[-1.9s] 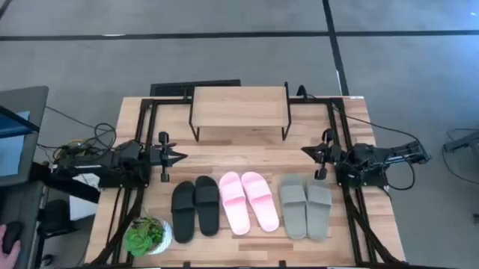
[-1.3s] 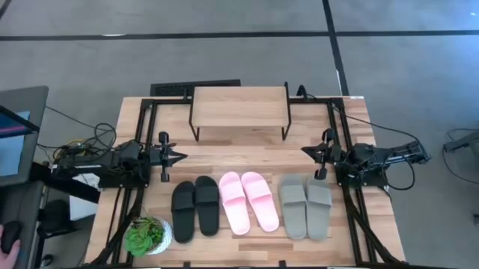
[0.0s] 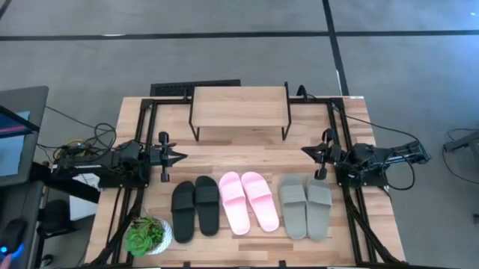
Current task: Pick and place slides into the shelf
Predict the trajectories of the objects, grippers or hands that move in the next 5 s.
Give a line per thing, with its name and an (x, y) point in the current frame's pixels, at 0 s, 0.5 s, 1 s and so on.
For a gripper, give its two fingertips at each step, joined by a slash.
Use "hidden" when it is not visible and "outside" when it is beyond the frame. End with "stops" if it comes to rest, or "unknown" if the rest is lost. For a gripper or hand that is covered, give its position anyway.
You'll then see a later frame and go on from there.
robot's left gripper: (188, 156)/(188, 156) (188, 156)/(188, 156) (188, 156)/(188, 156) (188, 156)/(188, 156) (188, 155)/(188, 155) (188, 154)/(188, 154) (188, 158)/(188, 158) (188, 159)/(188, 159) (180, 169)/(180, 169) (193, 171)/(193, 171) (201, 168)/(201, 168)
robot's right gripper: (301, 149)/(301, 149) (301, 149)/(301, 149) (301, 149)/(301, 149) (301, 148)/(301, 148) (302, 146)/(302, 146) (304, 144)/(304, 144) (311, 152)/(311, 152) (290, 172)/(290, 172) (273, 177)/(273, 177) stops

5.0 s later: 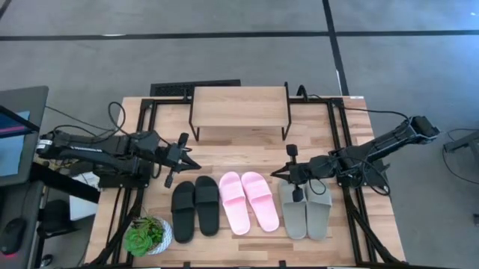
black slide sandal: (183, 211) (183, 211) (183, 211) (183, 211) (183, 211) (183, 211) (183, 211) (184, 211) (187, 209) (196, 197) (206, 165)
robot's left gripper: (201, 168)/(201, 168) (205, 184)/(205, 184) (199, 190)/(199, 191) (188, 195)/(188, 200) (188, 205)/(188, 211) (184, 201)/(184, 207) (185, 200)/(185, 205) (184, 196)/(184, 198) (181, 192)/(181, 192) (197, 185)/(197, 185) (212, 154)/(212, 154)

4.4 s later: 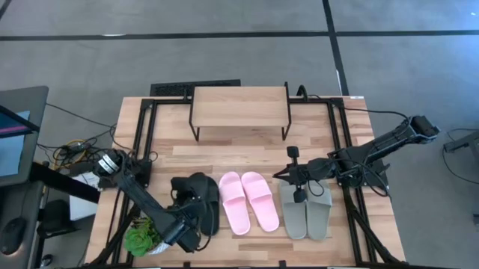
black slide sandal: (194, 203) (204, 172) (213, 140) (223, 108) (221, 98) (217, 97) (214, 98) (212, 100) (210, 101) stops
robot's left gripper: (193, 187)/(193, 187) (212, 163)/(212, 163) (203, 118)/(203, 118) (222, 91)/(222, 91) (218, 82)/(218, 82) (215, 83)/(215, 83) (211, 86)/(211, 86) (208, 90)/(208, 90) (207, 89)/(207, 91) stops

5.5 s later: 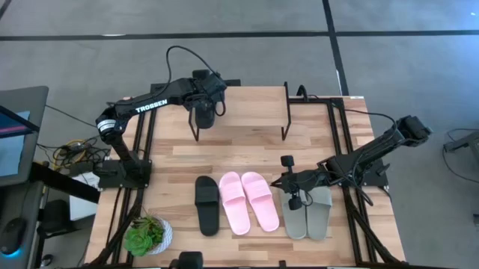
robot's left gripper: (206, 91)/(206, 96) (203, 90)/(204, 95) (199, 113)/(199, 119) (175, 133)/(176, 140) (166, 141)/(167, 148) stops
robot's right gripper: (270, 185)/(270, 185) (270, 185)/(270, 185) (262, 189)/(262, 189) (234, 204)/(234, 204) (212, 207)/(211, 204) (209, 214)/(206, 204) (206, 209)/(204, 202) (209, 204)/(207, 197) (209, 201)/(207, 193) (209, 197)/(208, 194) (208, 193)/(208, 193)

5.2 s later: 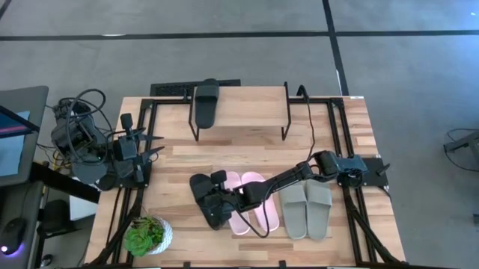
black slide sandal: (207, 201) (207, 200) (204, 194) (213, 184) (222, 174) (228, 158) (231, 138) (233, 126) (234, 118) (234, 111) (240, 108)
robot's right gripper: (208, 192)/(208, 192) (207, 190)/(207, 190) (206, 186)/(206, 186) (211, 177)/(211, 177) (224, 167)/(224, 167) (235, 155)/(235, 155) (238, 132)/(238, 132) (232, 118)/(232, 118) (234, 109)/(234, 109) (235, 99)/(235, 99) (244, 97)/(244, 97)

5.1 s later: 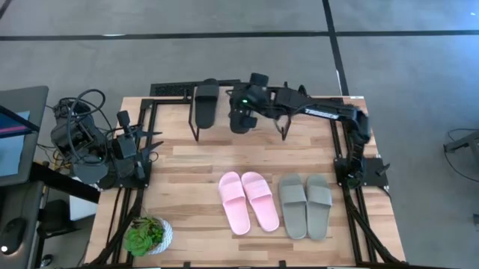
black slide sandal: (241, 108) (242, 104) (235, 100) (232, 101) (230, 102) stops
robot's right gripper: (245, 96)/(245, 96) (246, 95)/(246, 95) (241, 91)/(241, 91) (240, 92)/(240, 92) (239, 92)/(239, 92) (232, 95)/(232, 95) (232, 97)/(232, 95) (231, 100)/(233, 94) (230, 103)/(233, 95) stops

